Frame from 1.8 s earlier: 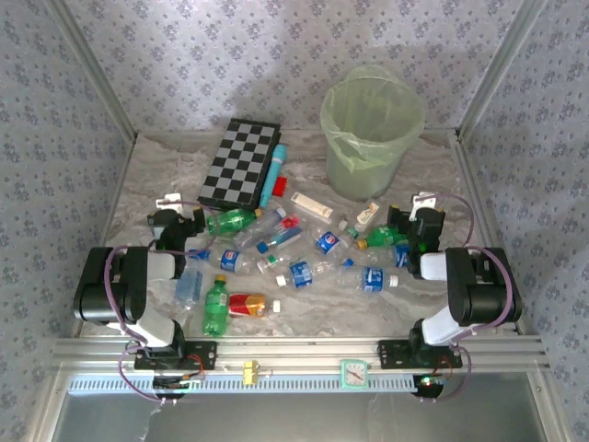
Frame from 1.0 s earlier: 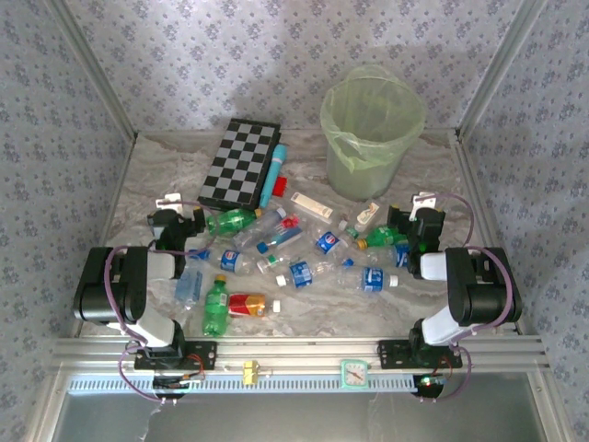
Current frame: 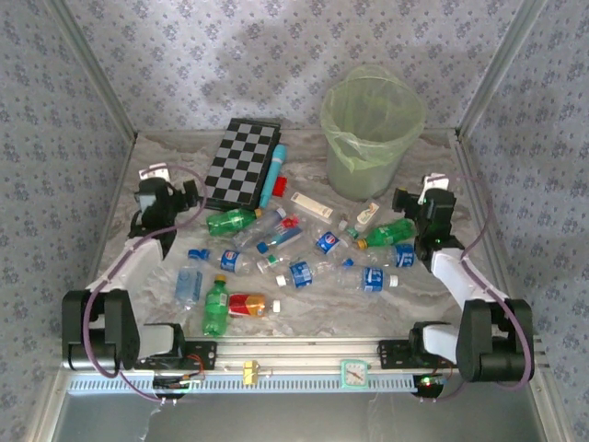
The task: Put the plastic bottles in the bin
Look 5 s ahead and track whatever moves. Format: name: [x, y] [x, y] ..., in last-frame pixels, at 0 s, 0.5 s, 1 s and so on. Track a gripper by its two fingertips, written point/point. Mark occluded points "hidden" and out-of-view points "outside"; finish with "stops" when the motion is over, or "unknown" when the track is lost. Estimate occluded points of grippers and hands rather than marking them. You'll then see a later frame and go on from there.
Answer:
small clear bottle with green band: [364, 218] [364, 218] [364, 218] [364, 218] [363, 217] [363, 216] [389, 211] [418, 171] [408, 103] [366, 115] hidden
clear bottle with blue label: [396, 256] [396, 256] [396, 256] [396, 256] [399, 265] [400, 270] [399, 266] stops
clear bottle with blue label: [366, 279] [366, 279] [366, 279] [366, 279] [366, 289] [366, 298] stops
robot's left gripper: [153, 191]/[186, 184] [196, 207]/[223, 193] [200, 209]/[226, 192] [199, 214]/[224, 196] [198, 214]/[224, 196] [197, 214]/[222, 196] [203, 211]/[228, 192] [206, 209]/[231, 191] [196, 208]/[222, 190] [186, 218]/[212, 198] [187, 219]/[213, 200]
robot's right gripper: [404, 190]/[437, 196] [385, 205]/[410, 220] [360, 200]/[383, 216] [359, 201]/[378, 215] [355, 206]/[373, 218] [356, 205]/[371, 213] [386, 196]/[400, 207] [437, 138]/[453, 150] [401, 66]/[417, 74] [357, 106]/[373, 110] [354, 125]/[371, 127]

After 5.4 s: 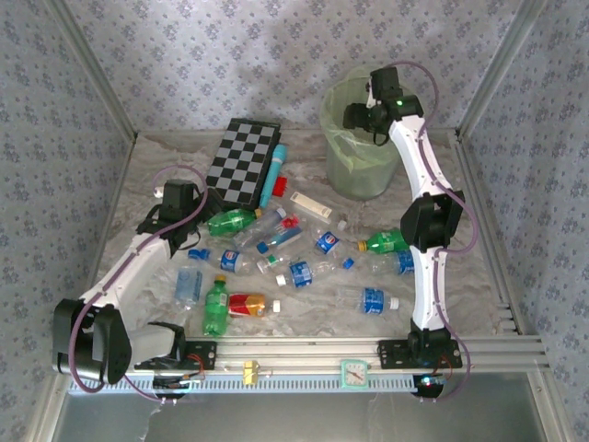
bluish bottle with blue cap: [190, 281] [190, 281] [190, 281] [190, 281] [190, 281] [190, 280] hidden [238, 182] [264, 178] [289, 172] [302, 168]
robot's left gripper: [187, 219]/[213, 199] [186, 220]/[211, 200] [170, 230]/[199, 212] [171, 280]/[201, 261] [175, 294]/[204, 275] [181, 296]/[203, 282] [182, 288]/[195, 280] [208, 211]/[219, 205] [266, 187]/[278, 187] [289, 187]/[301, 190] [284, 184]/[307, 189]
robot's right gripper: [351, 121]/[376, 125] [359, 89]/[394, 95] [360, 136]/[395, 140] [372, 153]/[406, 162] [382, 161]/[411, 175] [371, 172]/[400, 186] [369, 173]/[398, 185] [325, 170]/[352, 174] [292, 160]/[310, 164] [283, 162]/[297, 164] [288, 162]/[298, 164]

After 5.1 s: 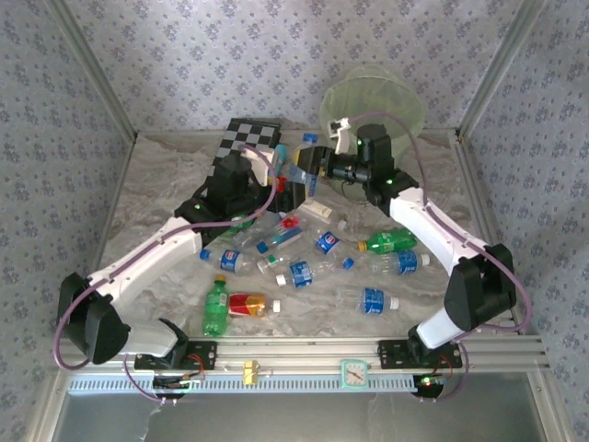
bluish bottle with blue cap: [305, 167] [351, 101] [366, 108] [366, 134] hidden hidden hidden hidden hidden hidden hidden
clear bottle with blue label: [399, 262] [399, 262] [399, 262] [399, 262] [399, 262] [399, 262] [399, 262] [399, 262] [393, 264] [388, 260] [386, 258]
robot's left gripper: [279, 182]/[304, 187] [225, 195]/[252, 184] [223, 208]/[250, 194] [221, 208]/[249, 194] [221, 208]/[249, 193] [223, 202]/[250, 189] [234, 203]/[261, 191] stops
robot's right gripper: [295, 157]/[306, 159] [346, 81]/[360, 84] [364, 96]/[381, 101] [349, 127]/[368, 130] [356, 105]/[386, 109] [398, 122]/[433, 132] [415, 204]/[438, 228] [407, 233]/[420, 260] [400, 242]/[411, 269] [395, 245]/[406, 271] [394, 247]/[402, 267]

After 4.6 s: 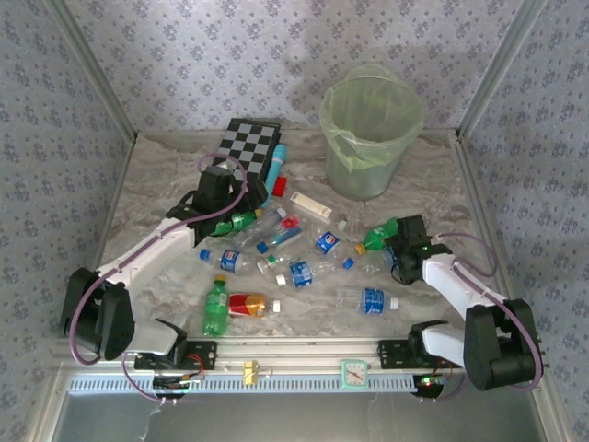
clear bottle with blue label: [387, 259] [387, 256] [398, 233] [409, 158] [384, 118] [367, 116] [362, 136] hidden hidden hidden hidden
robot's left gripper: [234, 203]/[261, 190] [233, 203]/[260, 190] [227, 204]/[254, 190] [220, 206]/[248, 192] [215, 217]/[242, 203] [214, 220]/[241, 208] [213, 224]/[241, 212] [210, 227]/[240, 216] [203, 272]/[234, 260] [197, 292]/[224, 280] [198, 298]/[222, 288]
robot's right gripper: [394, 245]/[405, 271] [393, 248]/[402, 266] [404, 224]/[414, 241] [419, 120]/[435, 134] [387, 73]/[404, 82] [356, 109]/[373, 115] [351, 106]/[377, 114] [366, 87]/[401, 97] [347, 159]/[383, 164] [320, 209]/[352, 210] [316, 210]/[349, 212]

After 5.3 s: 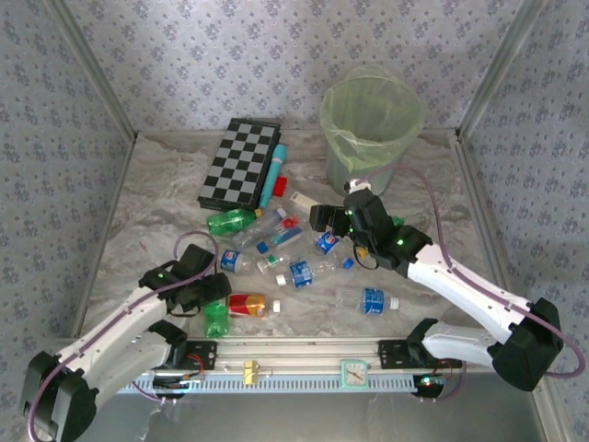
green bottle with yellow cap: [215, 308] [213, 301] [211, 294] [219, 279] [241, 251] [258, 233] [264, 228] [302, 192] [382, 118] [385, 91] [371, 127]
robot's left gripper: [200, 298]/[224, 288] [201, 301]/[225, 291] [205, 298]/[222, 291] [200, 257]/[216, 248] [237, 218]/[252, 210] [246, 222]/[258, 213] [240, 229]/[263, 213] [208, 225]/[232, 207] [212, 245]/[236, 227] [214, 249]/[237, 231] [214, 249]/[238, 232]
robot's right gripper: [316, 211]/[349, 212] [316, 213]/[349, 215] [316, 215]/[349, 216] [293, 227]/[322, 219] [256, 254]/[277, 237] [249, 261]/[267, 246] [251, 257]/[263, 247] [292, 223]/[308, 214] [359, 141]/[381, 139] [365, 111]/[385, 114] [356, 123]/[378, 127]

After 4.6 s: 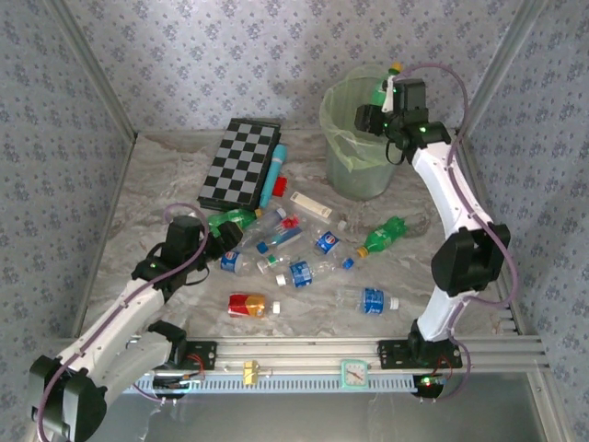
green bottle with yellow cap: [381, 96] [368, 134] [366, 141] hidden hidden hidden hidden hidden hidden hidden hidden
green bottle with yellow cap: [383, 237] [383, 237] [383, 237] [383, 237] [383, 237] [383, 237] [383, 237] [383, 237] [385, 236] [388, 229] [391, 209]
robot's left gripper: [214, 249]/[237, 231] [215, 250]/[238, 232] [216, 250]/[239, 233] [217, 251]/[241, 234] [224, 245]/[249, 231] [225, 241]/[252, 230] [223, 241]/[250, 229] [223, 243]/[250, 231] [222, 245]/[249, 233] [222, 245]/[249, 233] [217, 243]/[244, 231]
robot's right gripper: [362, 115]/[382, 118] [354, 123]/[378, 127] [351, 111]/[381, 115] [377, 133]/[413, 139] [389, 211]/[420, 225] [388, 227]/[415, 245] [379, 222]/[405, 239] [378, 226]/[400, 242] [379, 228]/[398, 241] [383, 224]/[397, 234] [384, 205]/[398, 214]

